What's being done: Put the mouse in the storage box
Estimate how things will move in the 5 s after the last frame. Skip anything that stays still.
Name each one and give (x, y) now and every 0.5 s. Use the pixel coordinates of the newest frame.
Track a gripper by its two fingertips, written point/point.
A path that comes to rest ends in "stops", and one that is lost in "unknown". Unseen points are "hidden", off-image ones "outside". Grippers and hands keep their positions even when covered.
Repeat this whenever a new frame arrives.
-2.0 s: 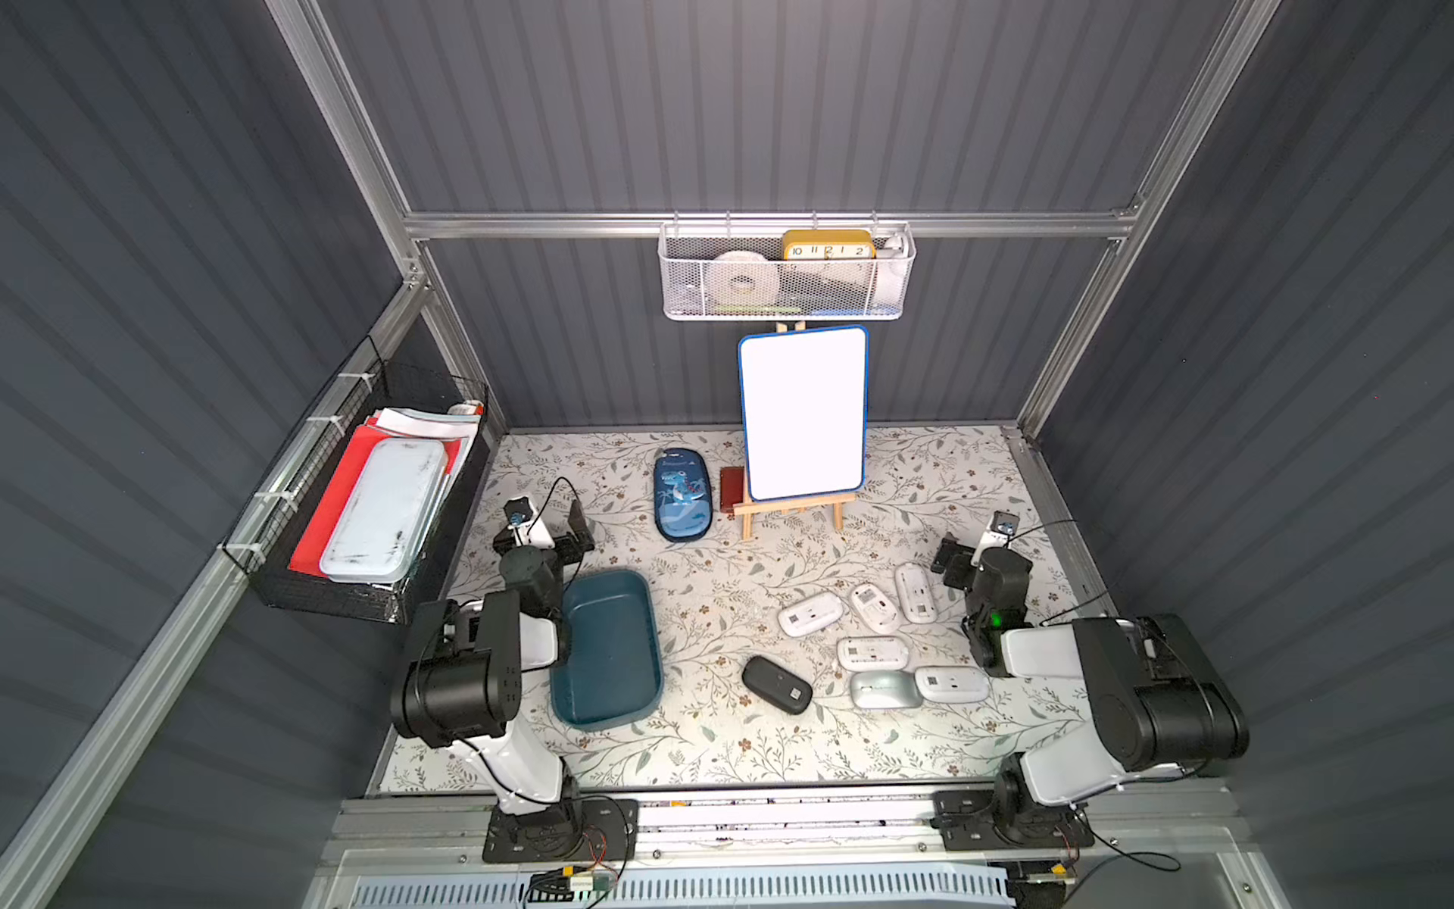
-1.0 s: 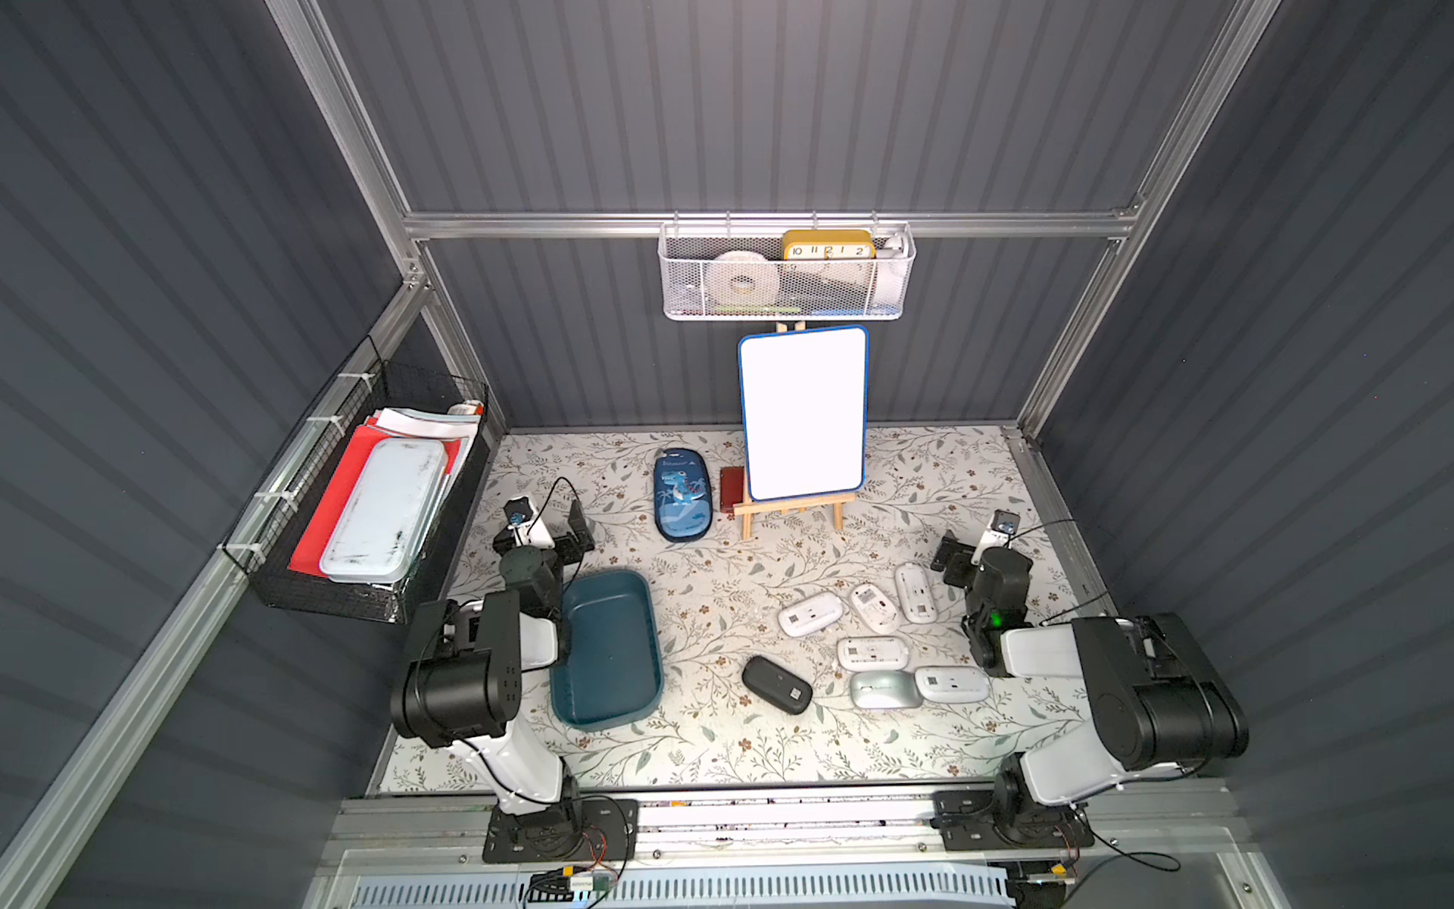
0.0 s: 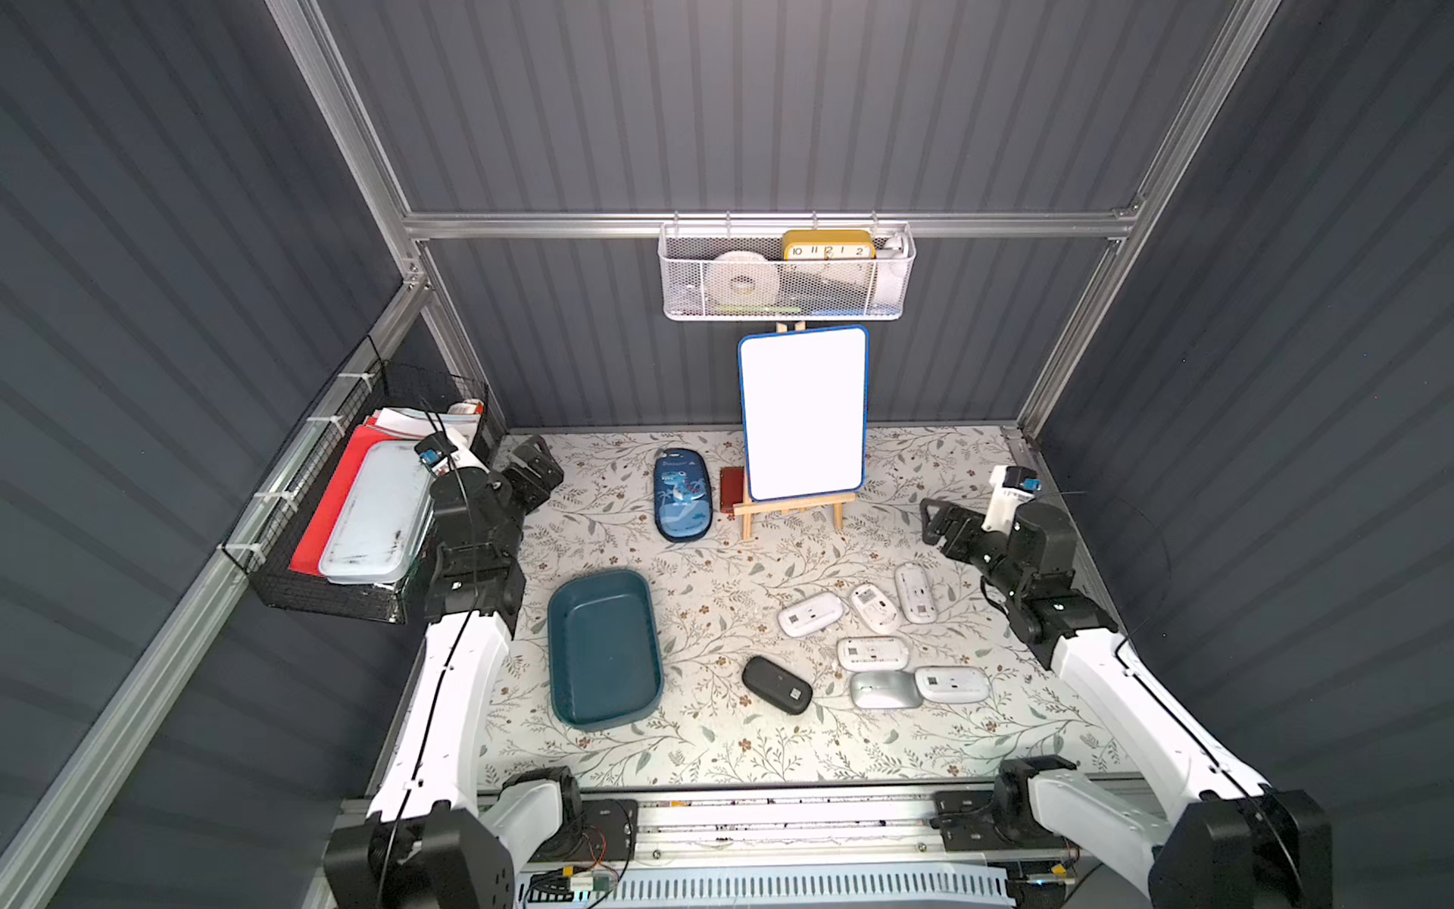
left gripper: (513, 450)/(543, 439) (576, 486)/(605, 481) (600, 514)/(618, 495) (600, 514)/(618, 495) (600, 514)/(618, 495) (665, 549)/(683, 533) (769, 595)/(783, 586) (796, 633)/(807, 620) (800, 656)/(807, 639) (803, 673)/(807, 654) (794, 667)/(800, 651)
right gripper: (922, 534)/(925, 500) (817, 645)/(807, 615) (778, 698)/(799, 669) (772, 701)/(794, 674) (766, 704)/(789, 679) (783, 696)/(799, 671) (793, 693)/(807, 668) stops

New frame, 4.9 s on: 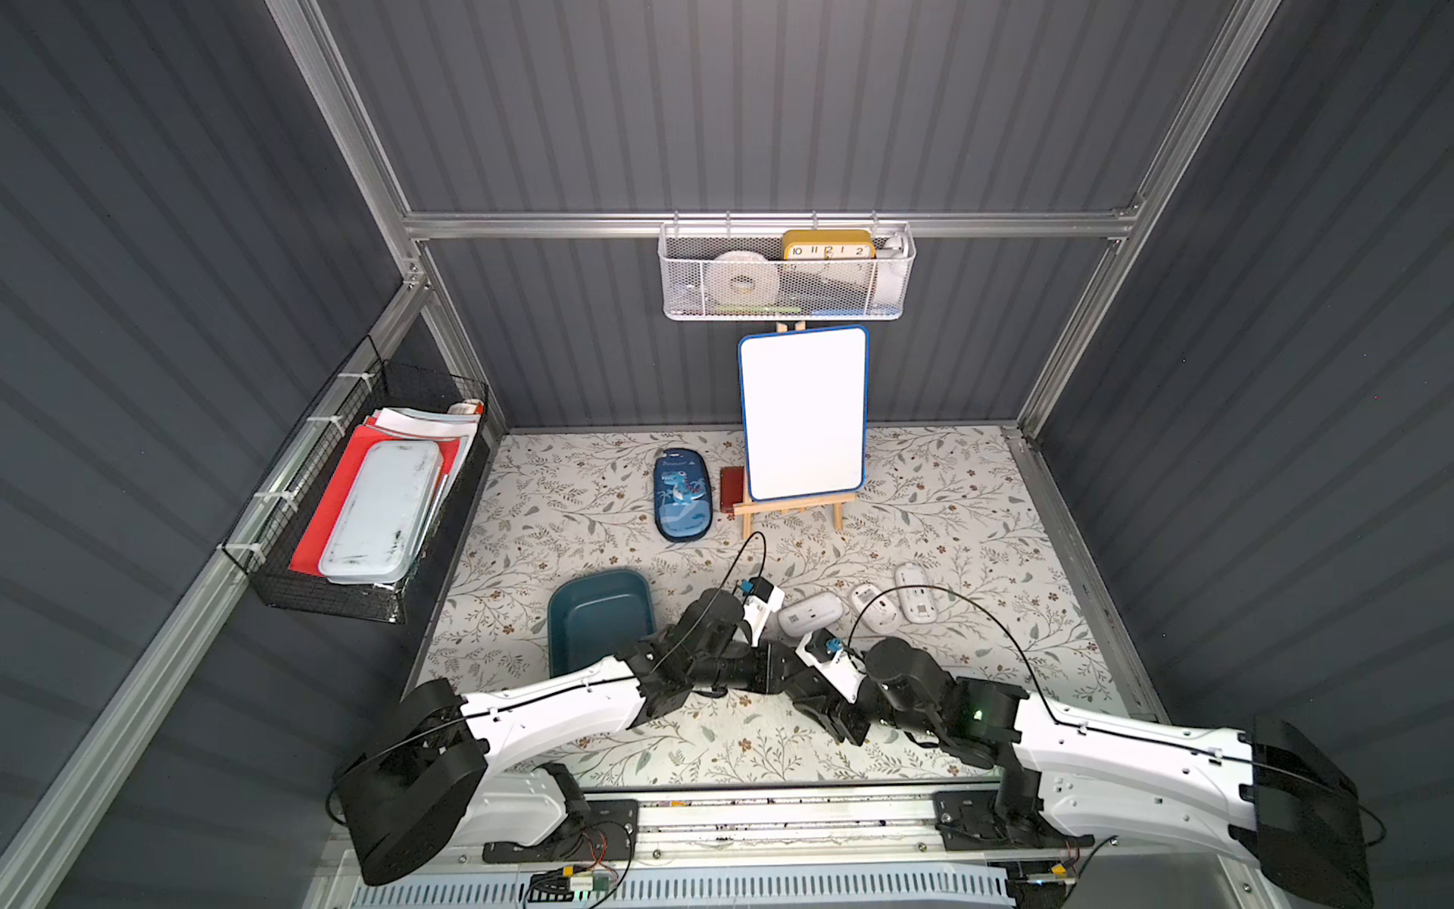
black mouse: (802, 677) (764, 624) hidden hidden hidden hidden hidden hidden hidden (638, 586) hidden
teal storage box: (604, 648) (604, 648) (587, 662) (577, 667) (576, 666) (595, 636) (612, 618) (617, 616) (630, 613) stops
left gripper: (804, 677)/(809, 661) (766, 637)/(777, 622) (652, 636)/(671, 624) (631, 612)/(653, 607) (604, 616)/(630, 607) (620, 590)/(643, 591) (646, 579)/(666, 586) (650, 586)/(671, 595) (645, 580)/(675, 584) (633, 571)/(675, 571) (658, 560)/(686, 545)
right gripper: (793, 695)/(807, 670) (789, 695)/(824, 678) (788, 695)/(827, 679) (787, 695)/(827, 679) (786, 694)/(827, 679) (786, 693)/(827, 679) (786, 693)/(827, 679) (786, 693)/(827, 679) (786, 693)/(827, 679) (806, 695)/(804, 663) (868, 669)/(864, 627)

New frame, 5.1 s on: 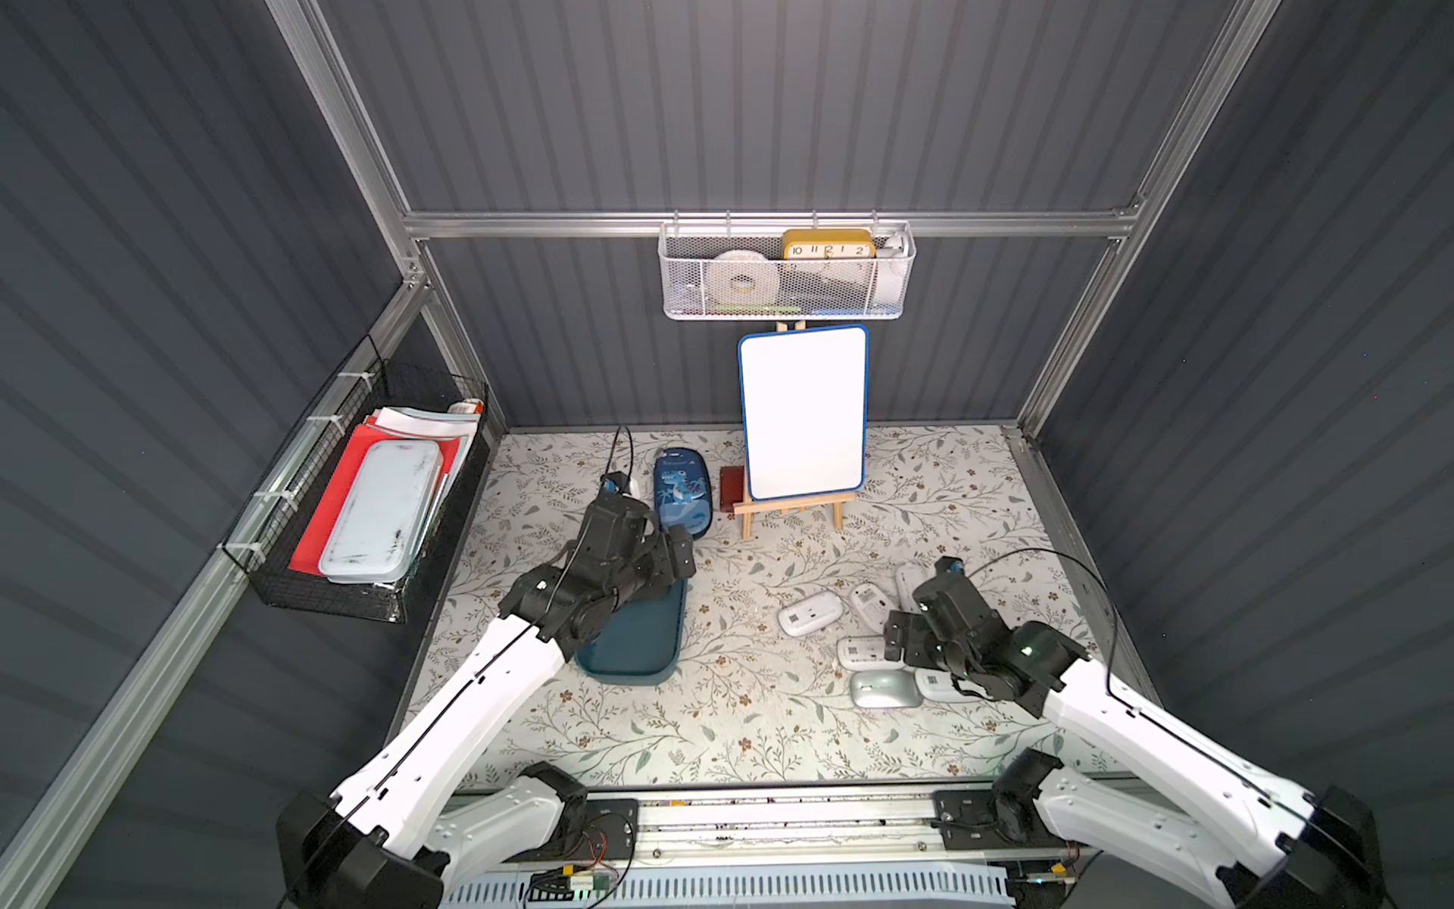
white and silver mouse: (952, 684) (952, 684) (952, 684) (953, 685) (947, 651) (919, 591) (843, 638) (824, 650) (824, 649) (823, 648) (791, 633)
left gripper: (668, 557)/(691, 536) (677, 566)/(695, 541) (682, 566)/(700, 541) (682, 566)/(700, 541) (692, 563)/(710, 538) (726, 560)/(741, 536) (788, 579)/(802, 560) (819, 607)/(833, 589) (825, 627)/(838, 607) (822, 639)/(833, 620) (786, 632)/(802, 621)
right gripper: (888, 659)/(888, 616) (966, 702)/(918, 643) (963, 716)/(918, 650) (957, 711)/(923, 659) (940, 676)/(919, 639) (897, 624)/(894, 598) (826, 664)/(845, 644) (807, 675)/(832, 657) stops

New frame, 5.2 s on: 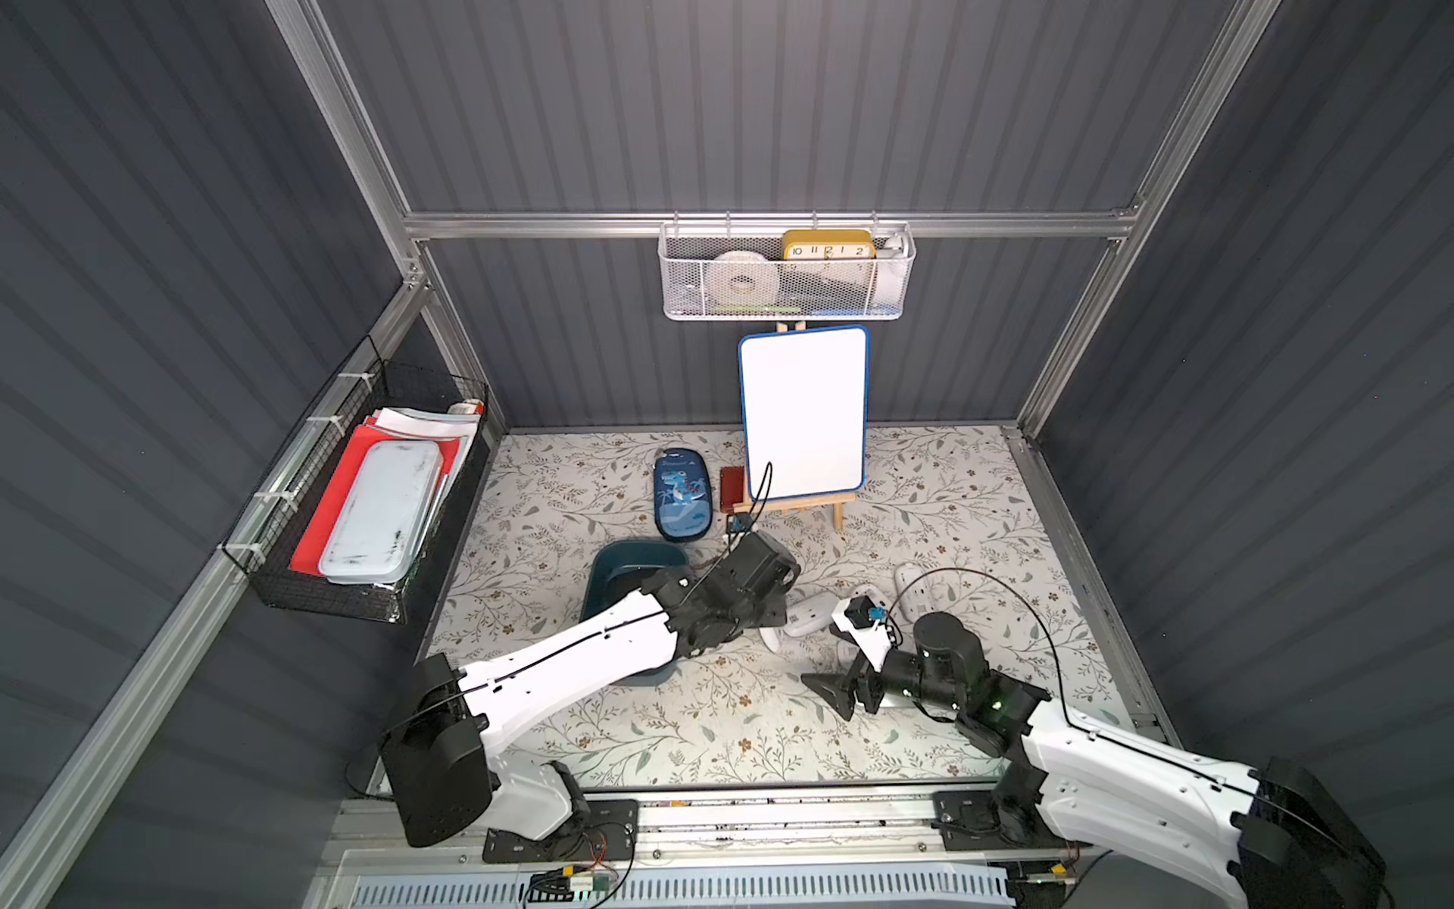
black mouse: (638, 586) (602, 577) hidden hidden (625, 586) hidden hidden hidden (647, 584) stops
teal storage box: (634, 611) (591, 607) (584, 604) (591, 604) (622, 611) (639, 611) (644, 611) (650, 611) stops
white and silver mouse: (770, 623) (661, 611) hidden (620, 589) (659, 582) (660, 590) (648, 608) (651, 614) (661, 620) stops
left gripper: (763, 625)/(782, 618) (654, 618)/(675, 623) (622, 607)/(641, 611) (611, 598)/(629, 593) (650, 582)/(670, 573) (651, 586)/(673, 580) (638, 601)/(664, 598) (646, 590)/(684, 586) (656, 564)/(701, 557) (633, 521)/(659, 499) (648, 548)/(669, 523)
right gripper: (800, 675)/(845, 661) (800, 675)/(845, 661) (800, 673)/(845, 661) (800, 670)/(845, 659) (800, 670)/(845, 659) (803, 670)/(846, 659) (804, 670)/(847, 659) (804, 670)/(847, 659) (813, 665)/(848, 649) (856, 638)/(852, 601) (883, 613)/(904, 589)

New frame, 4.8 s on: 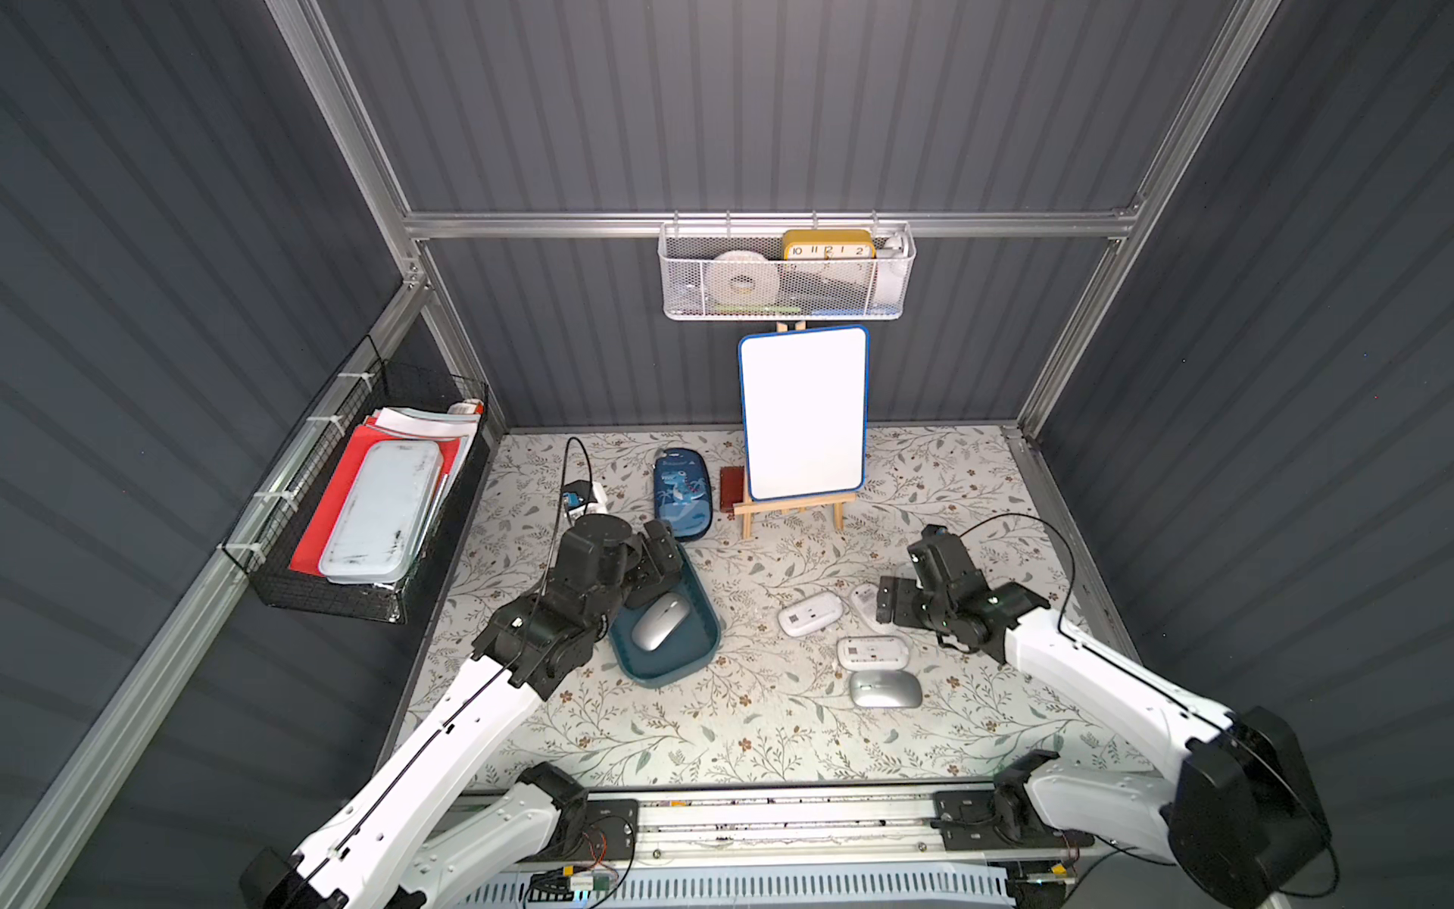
white mouse: hidden (916, 593) (916, 593) (918, 583) (864, 625) (834, 646) (829, 646) (819, 643) (797, 636) hidden hidden
left gripper: (647, 548)/(668, 523) (650, 548)/(670, 523) (656, 548)/(677, 523) (678, 550)/(694, 525) (725, 558)/(743, 536) (791, 595)/(808, 575) (831, 636)/(846, 618) (815, 644)/(830, 626) (750, 651)/(772, 636) (686, 671)/(716, 652) (682, 662)/(708, 650)
right gripper: (879, 620)/(881, 579) (890, 601)/(937, 603) (897, 602)/(934, 602) (902, 590)/(934, 590) (846, 643)/(878, 633) (817, 670)/(849, 655) stops

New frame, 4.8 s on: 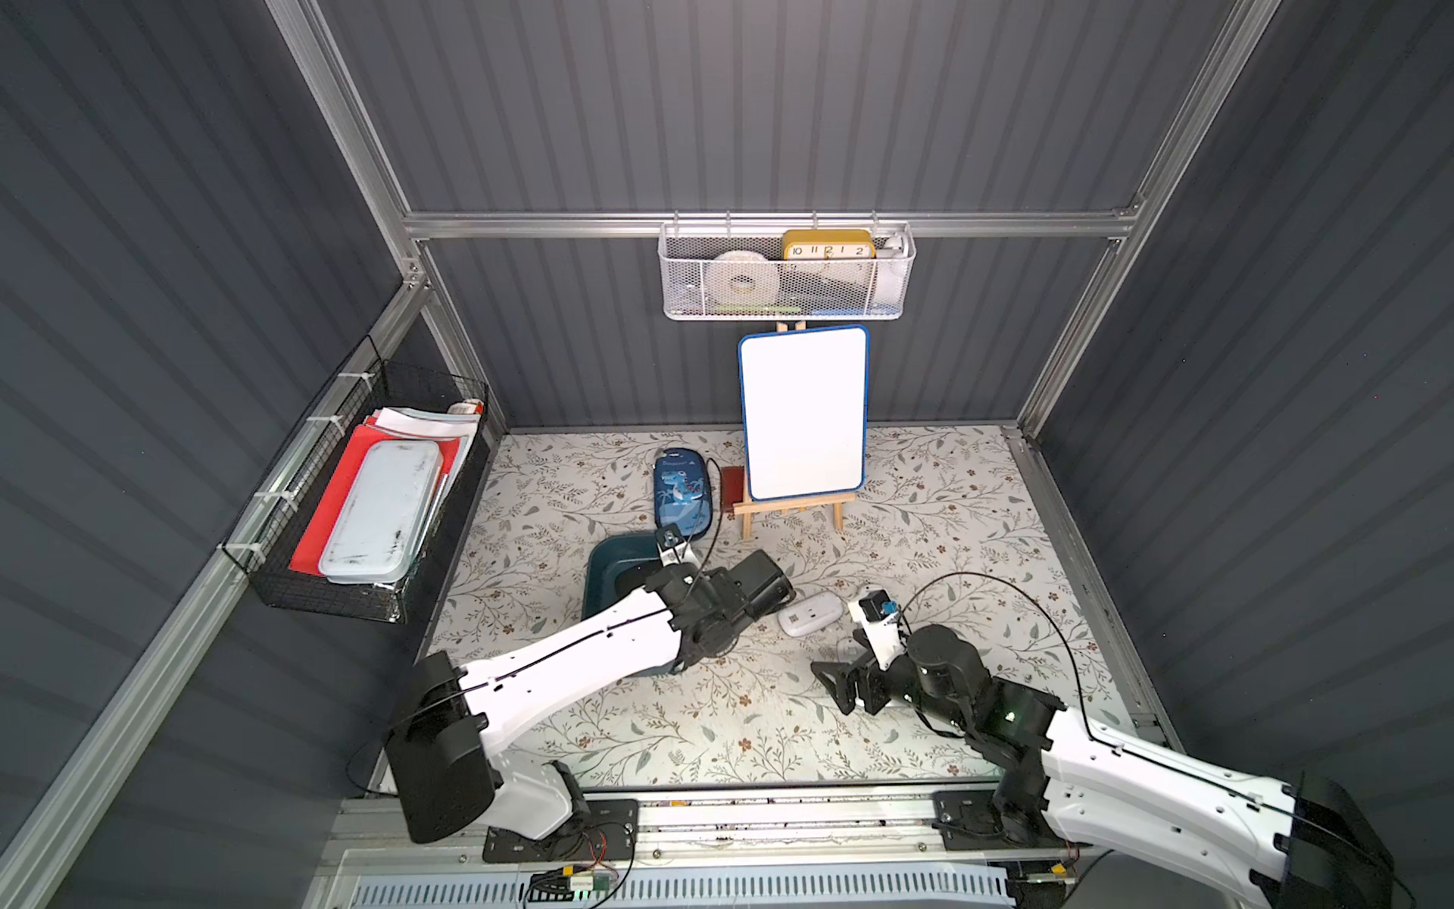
teal storage box: (638, 604) (650, 608) (661, 611) (671, 615) stops
left gripper: (675, 668)/(702, 652) (692, 652)/(717, 648) (710, 637)/(732, 643) (712, 627)/(734, 639) (692, 634)/(729, 644) (695, 631)/(738, 641) (713, 608)/(749, 612) (708, 595)/(738, 583) stops
right gripper: (809, 664)/(854, 654) (809, 664)/(854, 654) (809, 664)/(854, 654) (808, 664)/(853, 654) (807, 664)/(852, 654) (804, 656)/(847, 647) (797, 630)/(832, 637) (787, 607)/(817, 627) (785, 611)/(823, 616) stops

